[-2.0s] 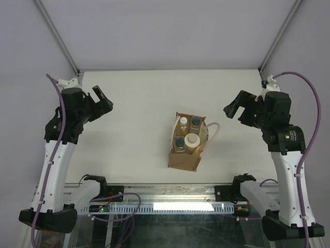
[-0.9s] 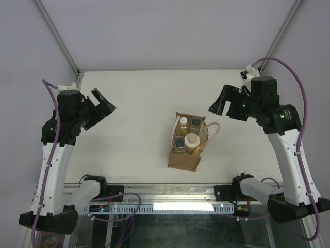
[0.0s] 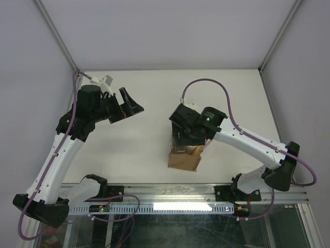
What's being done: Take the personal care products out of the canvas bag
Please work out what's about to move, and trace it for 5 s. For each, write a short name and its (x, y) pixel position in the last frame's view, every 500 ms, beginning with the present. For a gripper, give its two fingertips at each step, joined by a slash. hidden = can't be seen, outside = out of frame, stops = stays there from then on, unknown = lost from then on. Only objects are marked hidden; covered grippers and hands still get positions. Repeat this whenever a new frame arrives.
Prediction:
clear square bottle with dark cap and dark label: (179, 147) (179, 147) (179, 147) (180, 147) (184, 144) (192, 138) (198, 125) (208, 113) (220, 103) (223, 99) (225, 98)
robot's left gripper: (129, 114)/(143, 108) (125, 121)/(139, 115) (124, 121)/(139, 115) (124, 122)/(139, 117) (124, 123)/(139, 118) (124, 125)/(139, 118) (124, 127)/(139, 121) (121, 129)/(136, 123) (118, 133)/(134, 128) stops
robot's right gripper: (176, 144)/(191, 143) (174, 145)/(184, 144) (174, 151)/(185, 150) (175, 150)/(184, 150) (180, 145)/(190, 145) (191, 140)/(200, 143) (202, 130)/(211, 132) (205, 112)/(216, 114) (221, 95)/(231, 98) (222, 94)/(231, 97) (223, 93)/(232, 95)

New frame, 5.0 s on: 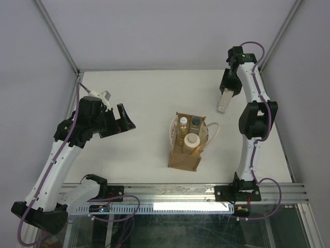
robot's left gripper: (118, 131)/(135, 126) (118, 131)/(135, 126) (118, 130)/(135, 126) (123, 131)/(138, 127) (124, 133)/(138, 128) stops
robot's right gripper: (224, 93)/(232, 95) (223, 93)/(231, 95) (222, 92)/(237, 97) (219, 123)/(235, 129) (193, 117)/(209, 118) (186, 140)/(199, 137) (195, 146)/(200, 141) (197, 151)/(199, 144) (199, 150)/(199, 146) (198, 143)/(198, 143) (187, 148)/(187, 148)

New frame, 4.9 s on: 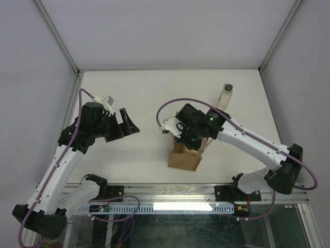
tan squeeze tube: (192, 150) hidden hidden (185, 147) (192, 140) (214, 119) (223, 111) (228, 107) (233, 103) stops
robot's right gripper: (188, 148)/(188, 148) (182, 150)/(183, 148) (182, 153)/(183, 151) (183, 145)/(183, 145) (193, 137)/(193, 137) (217, 114)/(218, 114) (234, 106)/(235, 106) (239, 104)/(240, 104) (236, 97)/(236, 97) (232, 98)/(236, 99) (236, 100)/(244, 102)

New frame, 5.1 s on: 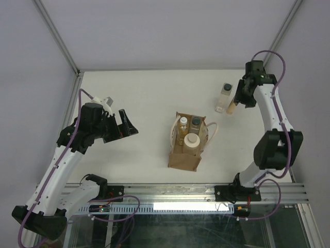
clear square bottle with dark cap and pale label: (195, 128) (195, 128) (195, 128) (195, 128) (195, 128) (195, 129) (195, 129) (196, 128) (200, 122) (210, 108) (234, 113)
robot's right gripper: (237, 104)/(245, 105) (224, 117)/(233, 120) (190, 119)/(200, 120) (194, 116)/(205, 120) (191, 118)/(203, 121) (191, 125)/(201, 128) (192, 127)/(200, 129) (192, 123)/(201, 125) (196, 118)/(205, 121) (206, 106)/(216, 109) (232, 111)/(243, 113)

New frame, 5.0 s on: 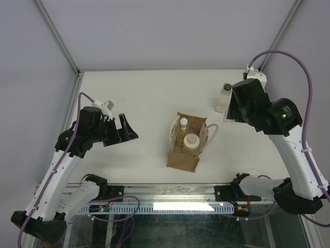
clear square bottle with dark cap and pale label: (235, 113) (243, 125) (248, 114) (244, 109) (243, 109) (243, 109) (243, 107) (243, 107) hidden (243, 107) (243, 107)
robot's right gripper: (232, 111)/(243, 113) (239, 119)/(248, 122) (245, 108)/(253, 111) (243, 103)/(251, 106) (242, 102)/(250, 105) (241, 102)/(249, 105) (242, 92)/(257, 98) (237, 109)/(254, 118) (209, 110)/(222, 116) (181, 127)/(193, 129) (177, 126)/(189, 128)

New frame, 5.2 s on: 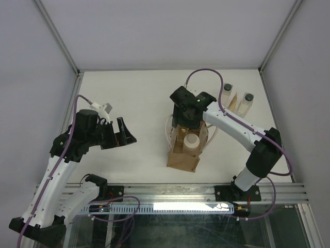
amber bottle with white cap: (183, 131) (183, 131) (183, 130) (184, 128) (193, 121) (211, 108) (226, 103) (227, 113) (223, 116) stops
robot's right gripper: (176, 126)/(189, 127) (177, 127)/(189, 129) (178, 127)/(188, 128) (178, 120)/(188, 122) (191, 111)/(201, 115) (213, 97)/(222, 103) (227, 93)/(237, 98) (224, 105)/(234, 109) (220, 108)/(229, 110) (219, 109)/(228, 111) (217, 104)/(232, 108)

